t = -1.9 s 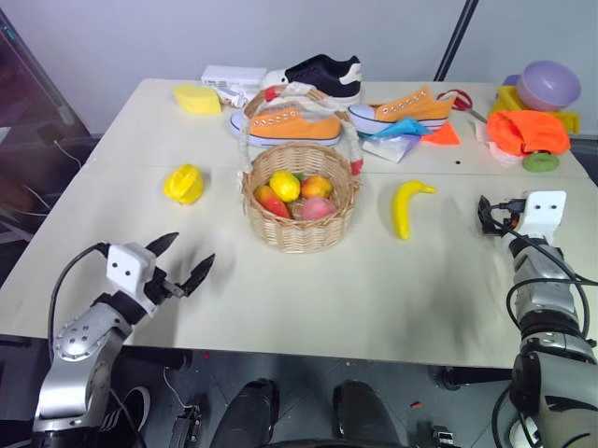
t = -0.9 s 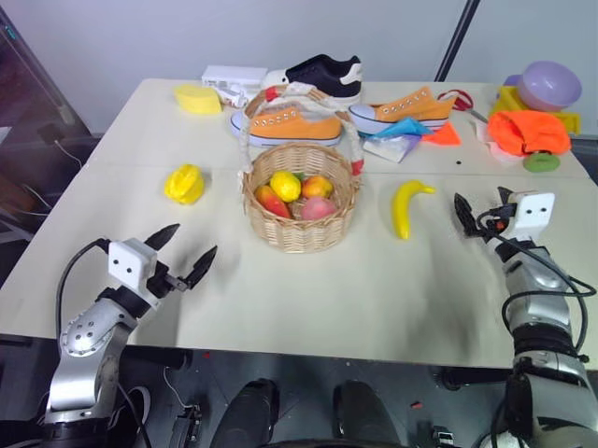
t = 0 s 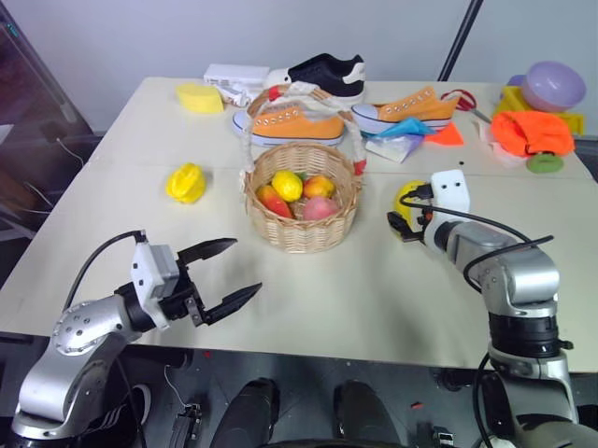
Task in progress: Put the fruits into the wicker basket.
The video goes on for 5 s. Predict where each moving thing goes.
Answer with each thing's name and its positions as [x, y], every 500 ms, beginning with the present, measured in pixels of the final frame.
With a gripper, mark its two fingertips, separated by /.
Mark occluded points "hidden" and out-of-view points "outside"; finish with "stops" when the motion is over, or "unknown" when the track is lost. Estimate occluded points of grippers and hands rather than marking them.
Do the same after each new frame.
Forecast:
yellow banana: [405, 203] [440, 186] [484, 163] [416, 200] [324, 195] [288, 182] [289, 184] [299, 189] stops
left gripper: [237, 241]/[263, 283] [236, 236]/[262, 277] [233, 231]/[261, 270] [223, 230]/[250, 266] [214, 227]/[243, 262] [214, 223]/[244, 256] [198, 213]/[234, 241] [121, 183]/[172, 189] [137, 174]/[185, 178] [171, 173]/[211, 180] [166, 174]/[197, 181]
right gripper: [388, 214]/[429, 204] [420, 202]/[452, 197] [462, 185]/[485, 187] [409, 236]/[434, 225] [331, 231]/[353, 213] [292, 205]/[315, 186] [288, 203]/[317, 178] [329, 238]/[349, 195] [330, 243]/[349, 197] [322, 242]/[342, 196] [326, 240]/[346, 195]

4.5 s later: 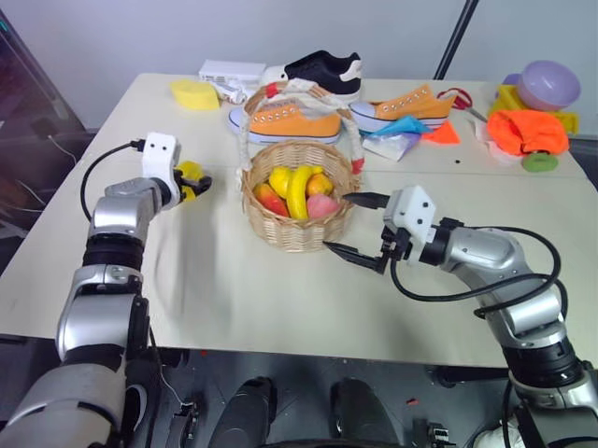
yellow banana: [301, 190] [301, 190] [301, 190] [301, 190] [302, 189] [304, 189] [302, 188] [336, 181] [431, 175] [530, 176] [526, 200]
yellow starfruit: [186, 180] [181, 182] [176, 185] [258, 151] [273, 174] [275, 180] [273, 177] [311, 167] [401, 157] [499, 153] [502, 176]
wicker basket: [300, 187] [300, 187] [300, 187] [300, 187] [300, 187] [300, 187] [298, 184] [334, 175] [426, 170] [521, 173] [518, 196]
left gripper: [171, 173]/[211, 180] [166, 174]/[197, 181] [162, 175]/[183, 182] [239, 137]/[266, 147] [267, 129]/[301, 142] [189, 202]/[219, 227] [172, 221]/[203, 250] [197, 217]/[226, 247] [249, 207]/[271, 243] [295, 202]/[310, 242] [292, 209]/[306, 248]
right gripper: [322, 242]/[342, 196] [326, 240]/[346, 195] [329, 239]/[349, 194] [345, 226]/[369, 186] [342, 220]/[370, 182] [339, 184]/[377, 163] [343, 162]/[370, 153] [389, 156]/[405, 153] [495, 160]/[510, 155] outside [579, 194]/[596, 196]

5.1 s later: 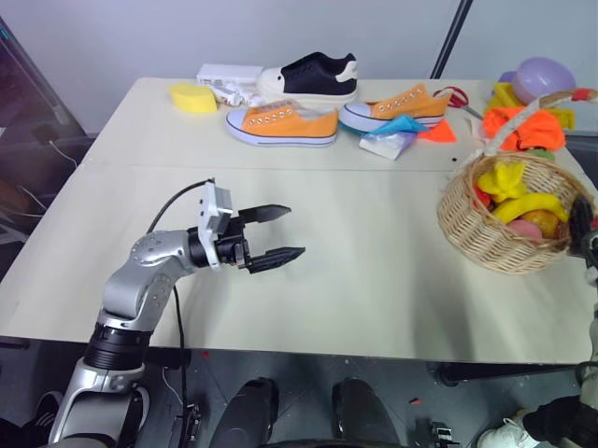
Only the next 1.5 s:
left gripper: [292, 210]/[306, 249] [288, 207]/[303, 245] [224, 196]/[254, 217] [125, 201]/[171, 204]
right gripper: [579, 194]/[596, 196] [553, 211]/[596, 220] [348, 252]/[380, 222] [332, 255]/[353, 220]

